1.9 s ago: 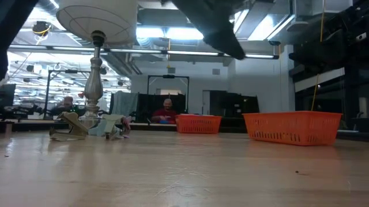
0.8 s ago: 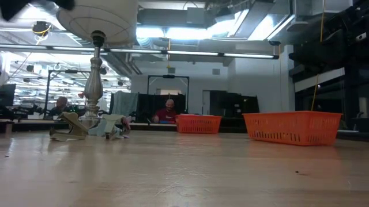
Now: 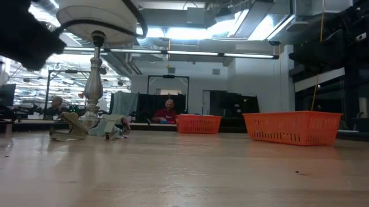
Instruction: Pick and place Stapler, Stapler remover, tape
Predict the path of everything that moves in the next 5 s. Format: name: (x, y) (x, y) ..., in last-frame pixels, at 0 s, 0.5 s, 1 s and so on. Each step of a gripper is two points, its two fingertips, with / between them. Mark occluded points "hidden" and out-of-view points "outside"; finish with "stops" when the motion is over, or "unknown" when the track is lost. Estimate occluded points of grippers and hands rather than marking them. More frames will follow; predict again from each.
orange plastic basket: hidden (20, 122) (110, 123) (158, 125) (162, 125) stops
robot's left gripper: outside (40, 147)/(40, 147) (178, 124)/(178, 124) (218, 101)/(219, 102) (211, 89)/(214, 90) (145, 51)/(148, 50) (112, 85)/(124, 85) (105, 98)/(118, 101) (85, 99)/(98, 104) (76, 98)/(87, 103) (65, 113)/(77, 120)

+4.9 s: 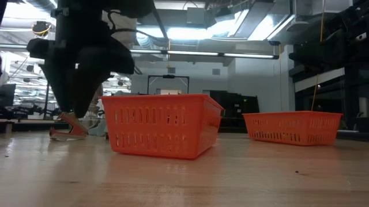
tan staple remover: (69, 127) (70, 127) (70, 127) (71, 127) (71, 127) (71, 127) (70, 128) (69, 128) (88, 112) (152, 88) (169, 96)
robot's left gripper: (68, 109)/(80, 115) (54, 124)/(63, 133) (54, 126)/(61, 135) (51, 120)/(56, 127) (74, 97)/(79, 106) (93, 118)/(96, 124) (79, 123)/(82, 129) (69, 130)/(69, 133) (81, 116)/(81, 119) (154, 80)/(156, 79) (176, 103)/(176, 103)

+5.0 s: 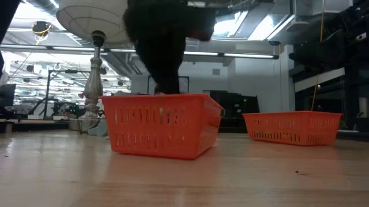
tan staple remover: (169, 96) (163, 135) stops
small dark stapler: (91, 126) (91, 126) (91, 126) (91, 126) (91, 126) (91, 126) (91, 126) (91, 126) (91, 126) (92, 126) (119, 99)
robot's left gripper: (176, 103)/(176, 103) (168, 117)/(169, 120) (150, 67)/(149, 68) (124, 49)/(128, 53) (84, 83)/(95, 86) (74, 114)/(87, 114) (73, 115)/(85, 115) (77, 119)/(83, 119) (74, 121)/(81, 122) (82, 123)/(82, 123) (90, 119)/(90, 119)

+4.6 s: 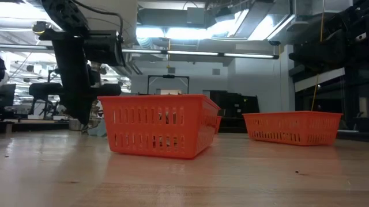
small dark stapler: (92, 126) (125, 93) (159, 60) (193, 29) (203, 67) (189, 114) (171, 135) (164, 141) stops
robot's left gripper: (82, 123)/(82, 123) (94, 117)/(94, 117) (141, 69)/(141, 69) (186, 27)/(186, 27) (202, 67)/(202, 67) (202, 75)/(202, 74) (197, 73)/(199, 69) (156, 67)/(157, 65) (143, 84)/(144, 83) (97, 99)/(96, 100) (80, 120)/(77, 125)

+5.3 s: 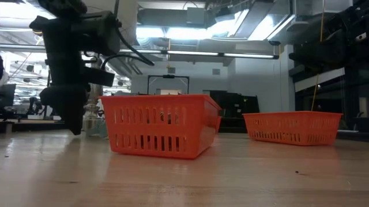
pale blue tape dispenser: (107, 128) hidden hidden hidden (135, 100) hidden hidden hidden hidden hidden hidden
robot's left gripper: (80, 127)/(78, 132) (94, 130)/(92, 136) (109, 130)/(105, 135) (108, 130)/(107, 132) (131, 99)/(128, 104) (136, 99)/(134, 105) (137, 94)/(135, 103) (122, 108)/(117, 115) (119, 124)/(111, 129) (117, 123)/(115, 125) (113, 116)/(108, 120)

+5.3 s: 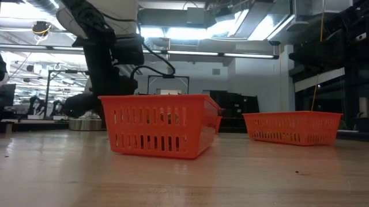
pale blue tape dispenser: hidden hidden hidden hidden (148, 91) (155, 83) (171, 62) (182, 36) (195, 21) (188, 56) hidden
robot's left gripper: (115, 119)/(108, 123) (113, 124)/(110, 125) (119, 124)/(119, 124) (133, 100)/(133, 100) (143, 85)/(143, 85) (147, 79)/(147, 79) (166, 57)/(166, 57) (173, 38)/(173, 38) (181, 21)/(181, 21) (174, 52)/(173, 51) (173, 86)/(171, 83)

